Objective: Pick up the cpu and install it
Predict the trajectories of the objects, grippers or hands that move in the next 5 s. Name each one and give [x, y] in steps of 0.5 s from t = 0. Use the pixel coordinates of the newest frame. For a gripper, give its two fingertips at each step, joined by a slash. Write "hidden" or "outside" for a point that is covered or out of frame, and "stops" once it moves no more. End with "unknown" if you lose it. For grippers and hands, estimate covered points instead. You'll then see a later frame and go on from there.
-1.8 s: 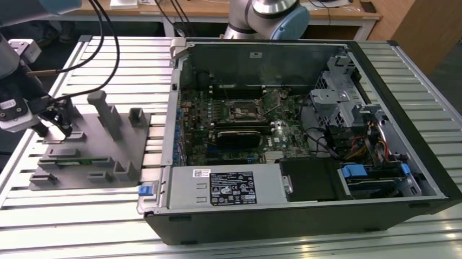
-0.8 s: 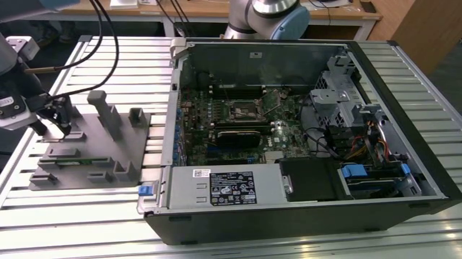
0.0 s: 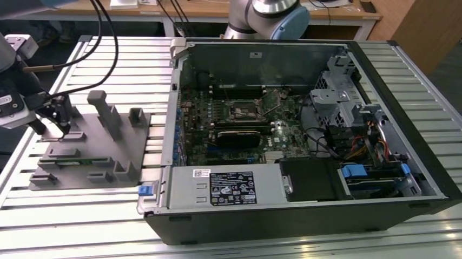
silver CPU chip: [53, 132] [52, 132] [52, 132] [52, 131] [51, 131] [50, 129] [49, 128] [48, 126] [47, 125] stops
gripper: [71, 135]/[50, 136] [71, 135]/[50, 135] [71, 135]/[50, 135] [70, 134]/[49, 135] [70, 134]/[49, 135] [69, 133]/[48, 134] [68, 132]/[47, 132] [67, 130]/[45, 131] [66, 129]/[44, 130] stops

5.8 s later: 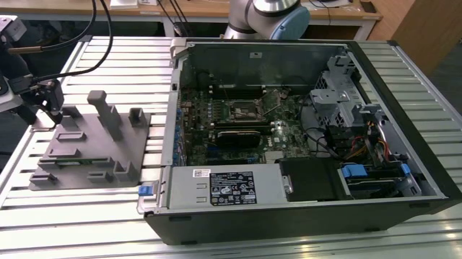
silver CPU chip: [44, 122] [43, 121] [42, 120] [42, 119] [41, 119] [41, 118] [40, 118] [39, 117] [37, 115] [35, 113] [33, 111]
gripper: [63, 126]/[41, 126] [63, 125]/[41, 126] [62, 125]/[40, 125] [62, 124]/[40, 125] [61, 123]/[39, 124] [61, 123]/[38, 123] [60, 122]/[38, 123] [59, 121]/[37, 122] [58, 119]/[35, 120] [56, 117]/[33, 118] [55, 115]/[31, 116]

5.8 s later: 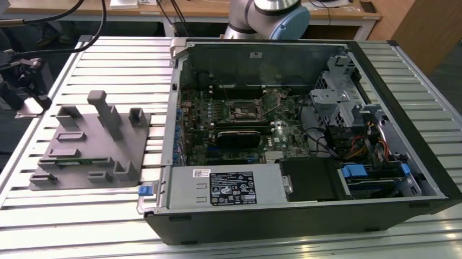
silver CPU chip: [30, 107] [29, 106] [28, 105] [27, 104] [26, 103] [25, 102] [25, 101] [24, 100] [23, 99] [21, 97] [19, 94]
gripper: [52, 113]/[29, 113] [52, 111]/[28, 112] [51, 110]/[27, 111] [50, 109]/[26, 110] [50, 109]/[26, 109] [49, 108]/[25, 108] [48, 107]/[24, 107] [48, 106]/[23, 106] [47, 105]/[22, 105] [45, 103]/[20, 103] [43, 100]/[18, 101]

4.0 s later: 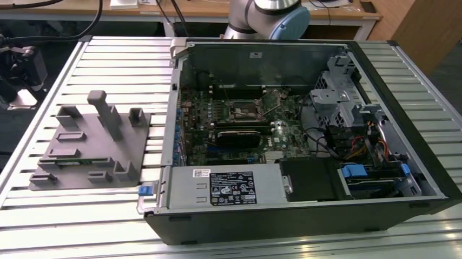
silver CPU chip: [23, 99] [21, 97] [19, 94] [16, 90] [12, 84] [8, 79] [4, 73] [1, 69] [5, 68] [13, 68] [22, 68]
gripper: [47, 105]/[22, 105] [45, 103]/[20, 103] [43, 100]/[18, 101] [41, 97]/[15, 97] [38, 93]/[12, 93] [35, 89]/[9, 89] [31, 83]/[4, 84] [26, 77]/outside [29, 76]/[2, 77] [40, 76]/[13, 76] [47, 76]/[20, 76]

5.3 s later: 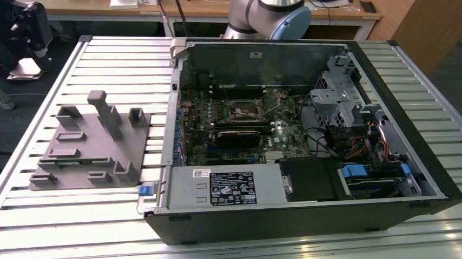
silver CPU chip: [26, 68] [31, 68] [36, 68] [40, 68] [44, 68] [48, 68] [52, 68] [57, 68] [61, 68] [67, 68] [69, 68]
gripper: [51, 76]/[23, 76] [55, 76]/[28, 76] [60, 76]/[33, 76] [64, 76]/[37, 76] [68, 76]/[41, 76] [71, 75]/[45, 76] [75, 75]/[49, 76] [79, 75]/[53, 76] [83, 75]/[57, 76] [88, 75]/[62, 75] [93, 75]/[66, 75]

